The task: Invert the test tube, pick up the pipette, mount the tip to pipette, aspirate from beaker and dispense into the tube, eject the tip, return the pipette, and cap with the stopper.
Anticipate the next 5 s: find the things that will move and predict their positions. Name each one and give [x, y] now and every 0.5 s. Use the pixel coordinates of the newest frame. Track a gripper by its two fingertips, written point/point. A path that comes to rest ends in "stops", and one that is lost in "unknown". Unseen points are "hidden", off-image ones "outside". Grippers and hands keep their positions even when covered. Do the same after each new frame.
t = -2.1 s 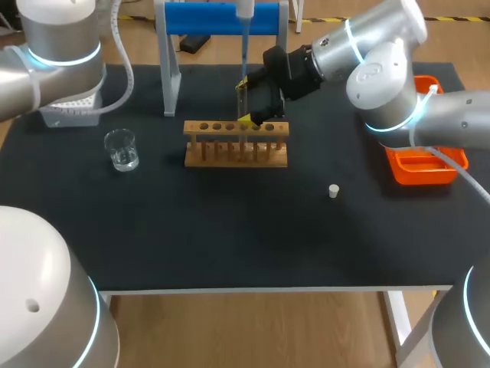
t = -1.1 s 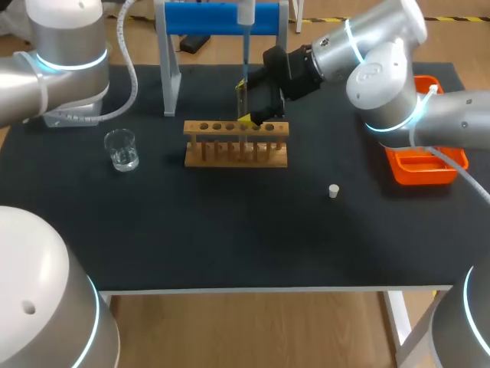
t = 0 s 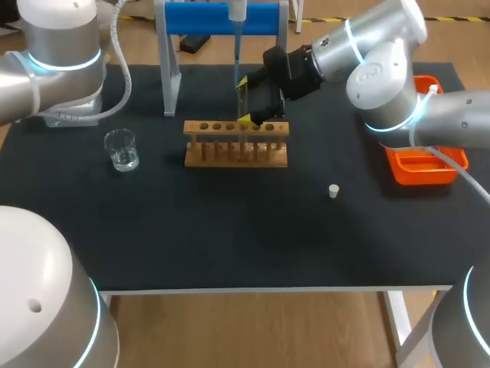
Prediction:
white pipette with blue shaft: [237, 10] [244, 11] [242, 14] [241, 15] [245, 15] [241, 16] [240, 17] [240, 19] [240, 22] stops
translucent blue pipette tip: [237, 71] [243, 71] [241, 76] [240, 77] [247, 78] [240, 80] [240, 80] [240, 84] [240, 89] [240, 91] [240, 94]
robot's left gripper: outside outside outside outside outside outside outside outside/[250, 1] outside/[249, 6] [247, 3]/[249, 10] [247, 6]/[250, 13]

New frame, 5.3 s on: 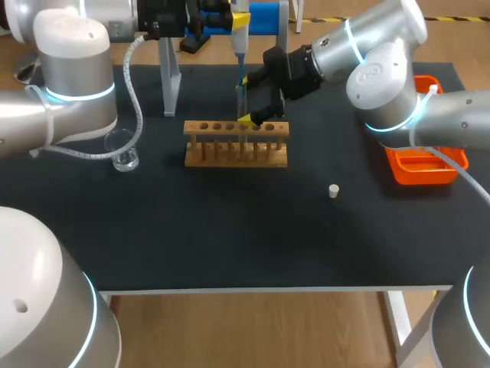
robot's right gripper: [237, 122]/[235, 93] [237, 122]/[235, 93] [237, 122]/[235, 93] [237, 122]/[235, 93] [237, 122]/[235, 93] [245, 120]/[243, 90] [270, 109]/[266, 77] [297, 90]/[295, 53] [318, 78]/[318, 38] [311, 59]/[312, 18] outside

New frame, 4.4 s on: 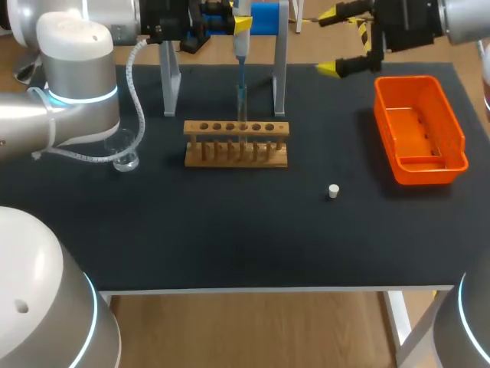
robot's right gripper: [315, 67]/[315, 27] [298, 9]/outside outside outside outside outside outside outside outside outside outside

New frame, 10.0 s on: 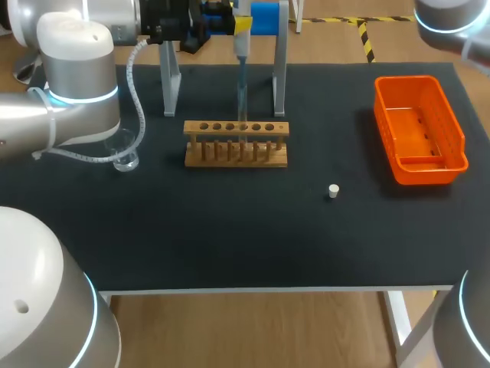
robot's right gripper: outside [289, 17]/outside [311, 47]/[313, 20] [310, 57]/[311, 29] [310, 98]/[310, 67] [293, 116]/[291, 86] [272, 118]/[269, 89] [256, 117]/[251, 88] stops

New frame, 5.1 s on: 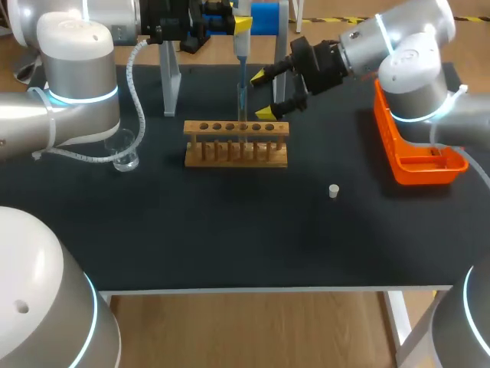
white pipette with blue shaft: [242, 29] [242, 29] [242, 29] [242, 29] [242, 29] [242, 29] [243, 28] [245, 25] [247, 22] [248, 20] [249, 18]
translucent blue pipette tip: [243, 97] [243, 97] [243, 97] [243, 97] [243, 97] [243, 97] [243, 96] [243, 92] [243, 89] [244, 86] [245, 83]
robot's left gripper: [249, 11]/[252, 19] [249, 11]/[252, 19] [249, 11]/[252, 19] [249, 11]/[252, 19] [249, 11]/[252, 19] [249, 11]/[252, 19] [250, 11]/[252, 18] [252, 4]/[255, 12] outside/[258, 7] outside/[260, 3] outside
robot's right gripper: [254, 115]/[249, 87] [251, 116]/[245, 86] [248, 119]/[245, 90] [244, 122]/[242, 93] [241, 121]/[239, 92] stops

